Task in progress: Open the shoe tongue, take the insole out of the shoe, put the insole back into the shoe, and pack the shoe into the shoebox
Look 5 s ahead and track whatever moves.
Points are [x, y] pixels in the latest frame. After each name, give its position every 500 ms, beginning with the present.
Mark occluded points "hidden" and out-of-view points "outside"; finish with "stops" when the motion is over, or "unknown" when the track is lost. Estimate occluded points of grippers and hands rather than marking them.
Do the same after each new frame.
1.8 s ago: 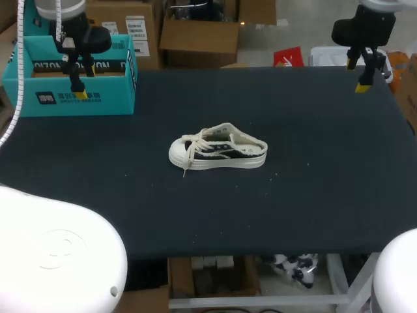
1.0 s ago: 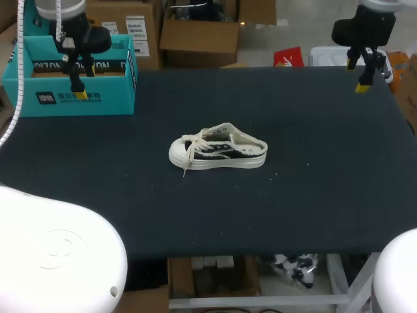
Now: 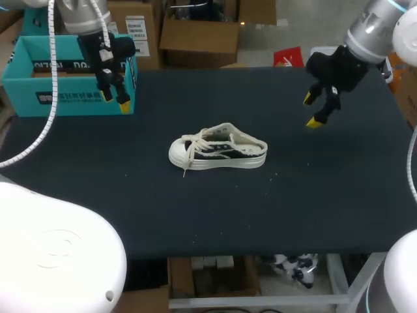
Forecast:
robot's left gripper: [117, 100] [123, 101] [157, 110] [178, 117] [190, 122] [198, 129] [201, 130] [207, 129] [218, 133] [225, 133] [224, 135]
robot's right gripper: [310, 111] [307, 115] [292, 127] [272, 141] [263, 150] [258, 154] [255, 154] stops

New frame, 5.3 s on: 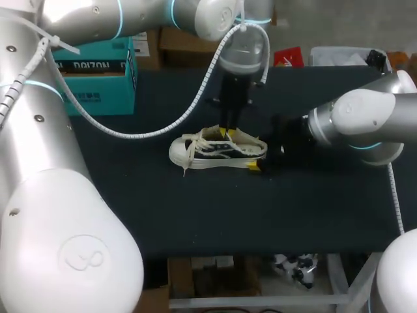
robot's left gripper: [226, 131] [204, 130] [185, 133] [185, 128] [192, 101] [221, 96] [224, 104] [226, 121] [223, 131] [223, 130] [225, 152]

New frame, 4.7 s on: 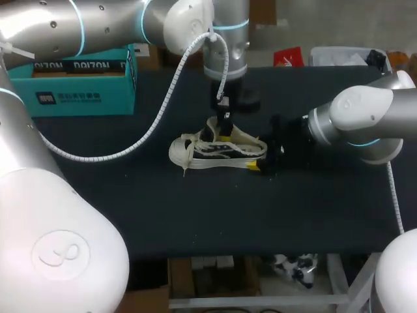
robot's left gripper: [228, 138] [224, 154] [224, 158] [223, 157] [225, 154] [225, 149] [226, 148] [227, 149] [227, 141] [227, 144] [225, 147]

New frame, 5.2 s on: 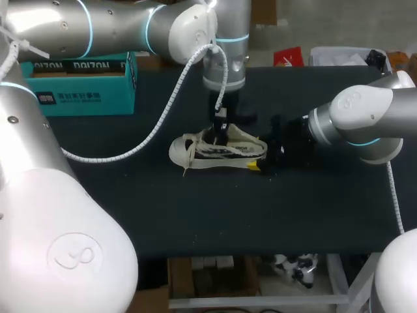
robot's left gripper: [223, 149] [223, 156] [223, 154] [221, 148] [222, 147] [222, 147] [221, 138] [221, 132] [229, 137] [222, 151] [220, 156]

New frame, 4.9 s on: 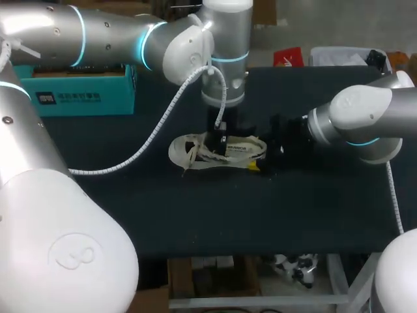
robot's left gripper: [221, 157] [217, 152] [220, 151] [221, 156] [222, 156] [222, 155] [221, 151] [222, 148] [223, 147] [228, 141] [230, 136]

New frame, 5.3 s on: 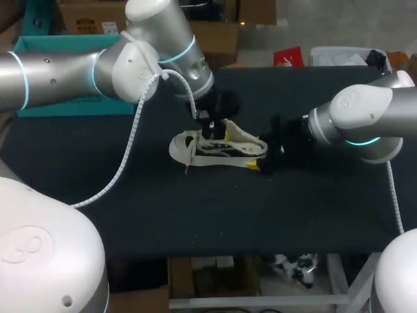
robot's left gripper: [224, 136] [221, 135] [217, 137] [220, 134] [233, 130] [227, 141] [222, 151] [223, 149] [223, 152] [223, 155] [223, 156]

